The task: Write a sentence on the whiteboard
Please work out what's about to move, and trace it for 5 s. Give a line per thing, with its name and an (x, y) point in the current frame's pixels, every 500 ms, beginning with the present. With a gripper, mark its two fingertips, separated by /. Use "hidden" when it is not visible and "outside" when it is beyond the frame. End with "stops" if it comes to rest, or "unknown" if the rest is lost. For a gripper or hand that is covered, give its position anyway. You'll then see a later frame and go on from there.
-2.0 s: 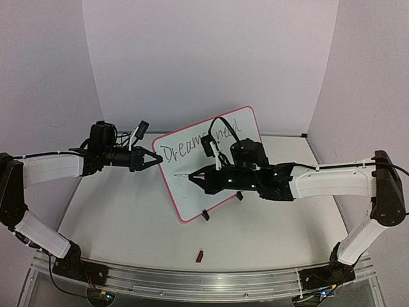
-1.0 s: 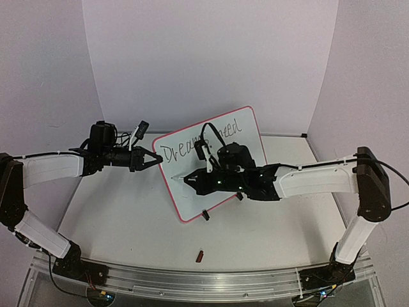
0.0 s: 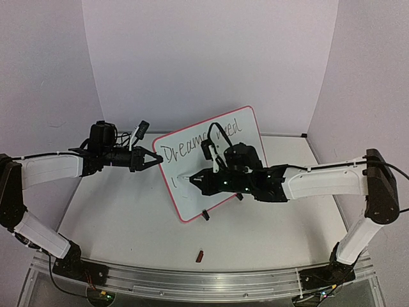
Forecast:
white marker pen: (189, 178) (188, 177) (190, 185) (189, 195) (190, 193) (191, 190) (191, 189) (189, 193) (188, 197) (188, 194) (191, 181)
right gripper: (189, 177)/(189, 180) (189, 176)/(189, 179) (190, 185)/(190, 188) (190, 193)/(190, 197) (190, 193)/(190, 196) (191, 189)/(191, 193) (191, 188)/(191, 191) (190, 191)/(190, 194) (188, 196)/(188, 199) (188, 192)/(188, 196) (192, 180)/(192, 184)

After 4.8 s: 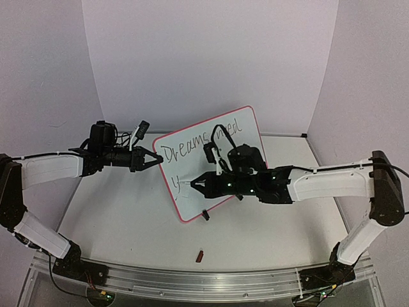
white marker pen: (190, 183) (194, 178) (196, 178) (197, 184) (196, 178) (197, 169) (197, 170) (198, 173) (200, 174) (201, 176) (202, 177)
right gripper: (190, 182)/(190, 185) (194, 177)/(194, 180) (196, 176)/(196, 180) (197, 183)/(197, 186) (196, 177)/(196, 180) (198, 168)/(198, 171) (198, 169)/(198, 172) (199, 172)/(199, 175) (200, 173)/(200, 176) (201, 174)/(201, 178) (202, 176)/(202, 179)

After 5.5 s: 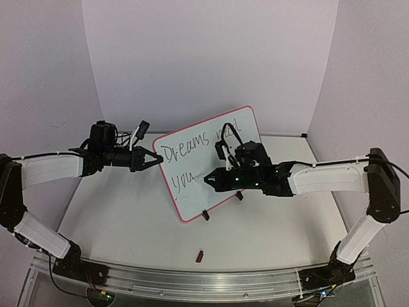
white marker pen: (204, 179) (208, 169) (203, 164) (204, 165) (207, 175) (208, 180) (207, 176) (207, 172) (208, 171) (213, 166) (221, 156)
right gripper: (204, 178)/(204, 181) (208, 168)/(208, 171) (203, 163)/(203, 166) (204, 164)/(204, 167) (207, 174)/(207, 177) (208, 179)/(208, 182) (207, 175)/(207, 178) (207, 171)/(207, 174) (208, 170)/(208, 173) (212, 165)/(212, 168) (222, 155)/(222, 158)

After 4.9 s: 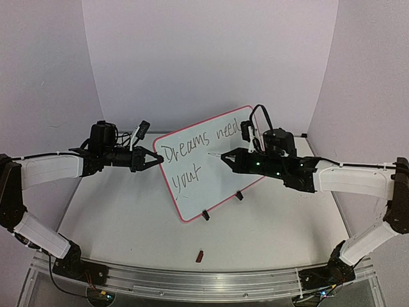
white marker pen: (220, 155) (224, 158) (222, 164) (223, 166) (224, 165) (223, 165) (222, 165) (223, 169) (225, 165) (227, 158) (225, 157)
right gripper: (221, 155)/(221, 158) (225, 157)/(225, 160) (223, 163)/(223, 166) (223, 165)/(223, 168) (224, 164)/(224, 167) (224, 164)/(224, 167) (222, 164)/(222, 167) (223, 168)/(223, 172) (225, 164)/(225, 167) (227, 157)/(227, 160) (225, 156)/(225, 159)

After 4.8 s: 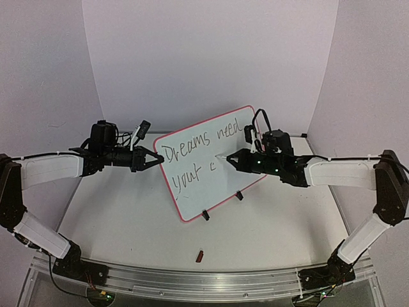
white marker pen: (226, 158) (227, 162) (231, 178) (228, 178) (227, 164) (225, 163) (226, 163) (229, 160) stops
right gripper: (226, 157)/(226, 160) (227, 161)/(227, 164) (231, 177)/(231, 180) (228, 177)/(228, 180) (227, 162)/(227, 166) (225, 162)/(225, 165) (226, 162)/(226, 165) (229, 159)/(229, 163) stops

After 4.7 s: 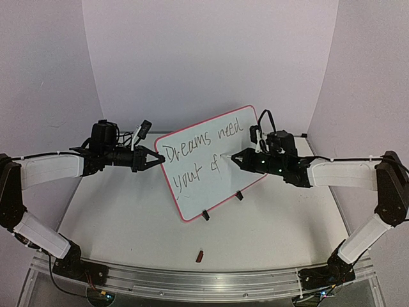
white marker pen: (231, 157) (230, 159) (232, 170) (233, 176) (232, 164) (230, 163) (229, 163) (230, 162) (232, 161) (237, 156) (238, 157)
right gripper: (231, 156)/(231, 159) (230, 158)/(230, 161) (232, 169)/(232, 172) (233, 175)/(233, 178) (232, 163)/(232, 166) (230, 162)/(230, 165) (229, 162)/(229, 165) (230, 162)/(230, 165) (232, 160)/(232, 163) (237, 156)/(237, 159) (239, 156)/(239, 160)

